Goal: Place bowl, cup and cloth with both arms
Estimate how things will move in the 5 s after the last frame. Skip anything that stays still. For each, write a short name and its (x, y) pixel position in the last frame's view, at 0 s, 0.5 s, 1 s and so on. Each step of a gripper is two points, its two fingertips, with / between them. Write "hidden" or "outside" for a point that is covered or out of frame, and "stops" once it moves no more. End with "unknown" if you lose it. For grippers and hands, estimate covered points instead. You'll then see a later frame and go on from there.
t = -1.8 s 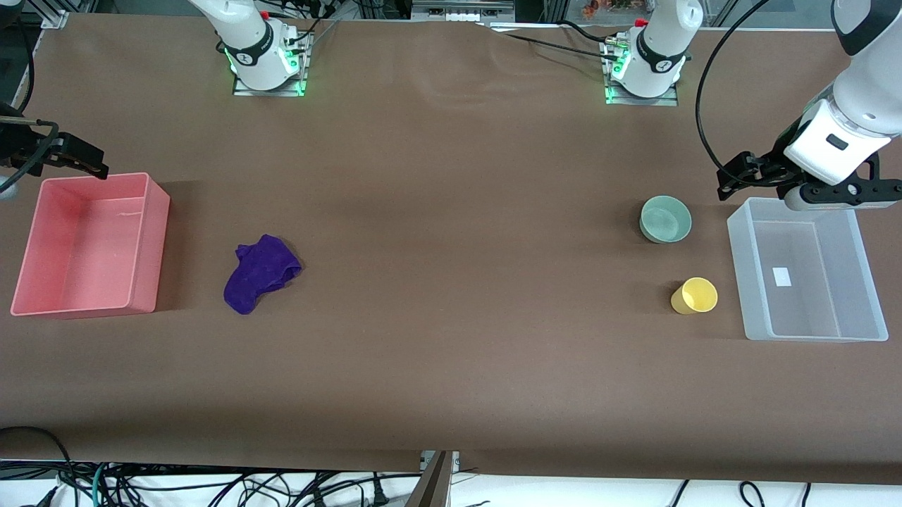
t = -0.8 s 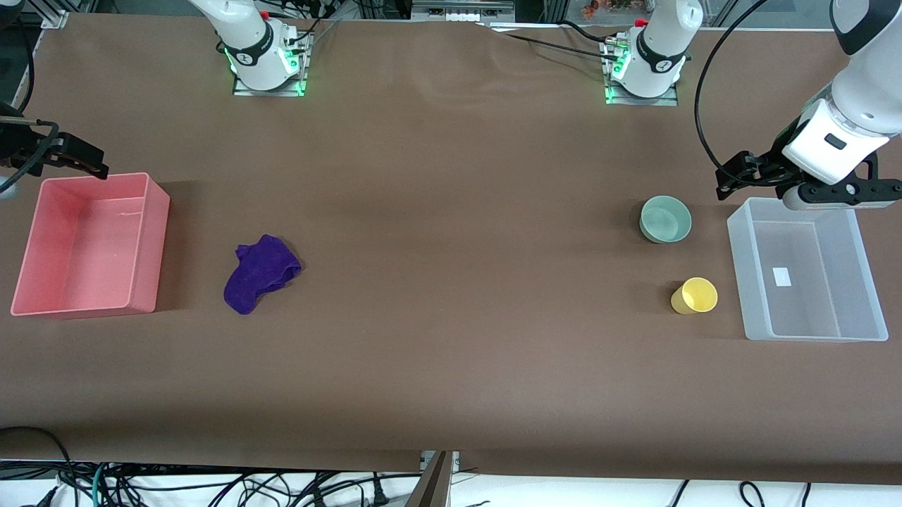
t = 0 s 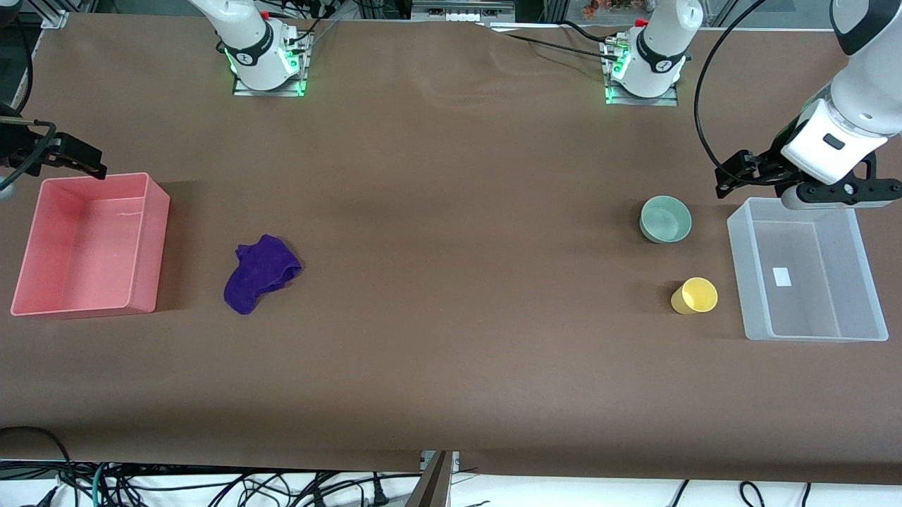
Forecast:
green bowl: (665, 220) (665, 220) (665, 220) (665, 220) (665, 220) (665, 220) (664, 221) (674, 220) (725, 219) (773, 230) (783, 250)
purple cloth: (261, 273) (261, 273) (261, 273) (261, 273) (261, 273) (261, 273) (261, 273) (260, 272) (243, 269) (187, 257) (105, 234)
robot's left gripper: (719, 193)/(773, 192) (719, 192)/(773, 191) (717, 187)/(770, 186) (699, 197)/(747, 202) (688, 224)/(729, 238) (660, 226)/(693, 240) (670, 234)/(683, 240) (685, 238)/(686, 239) (737, 227)/(739, 228) (831, 243)/(833, 244) (806, 267)/(807, 267)
robot's right gripper: (41, 171)/(101, 174) (41, 171)/(101, 174) (43, 172)/(103, 175) (67, 183)/(125, 184) (133, 232)/(182, 230) (197, 258)/(236, 256) (238, 263)/(274, 259) (259, 268)/(280, 265) (260, 272)/(264, 272) (150, 234)/(154, 233) (42, 201)/(46, 200)

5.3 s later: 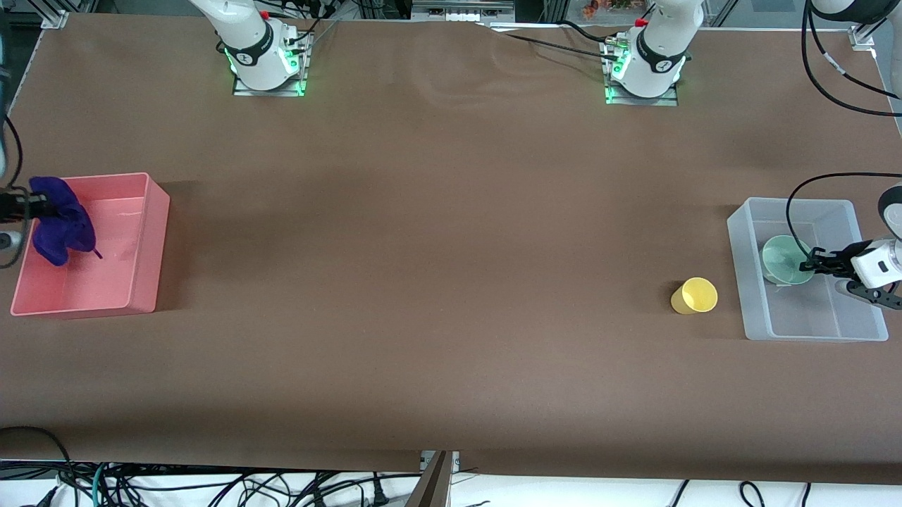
yellow cup: (693, 296) (693, 296) (693, 296) (693, 296) (693, 296) (720, 283) (785, 274) (821, 274) (811, 266) (802, 263) (793, 261)
purple cloth: (61, 221) (94, 240) (111, 251) stops
robot's left gripper: (800, 268)/(806, 269) (808, 268)/(840, 282) (739, 275)/(777, 291) (702, 290)/(731, 301) (704, 299)/(715, 302) (724, 293)/(725, 293) (819, 264)/(820, 264) (832, 298)/(834, 298) (826, 278)/(827, 278) (813, 265)/(815, 265) (811, 251)/(835, 261)
robot's right gripper: (52, 213)/(57, 212) (96, 236)/(100, 235) (109, 245)/(116, 243) (57, 241)/(94, 231) (64, 226)/(113, 215) (74, 197)/(129, 188) (22, 181)/(86, 176) (26, 173)/(90, 170) (35, 171)/(96, 169) stops

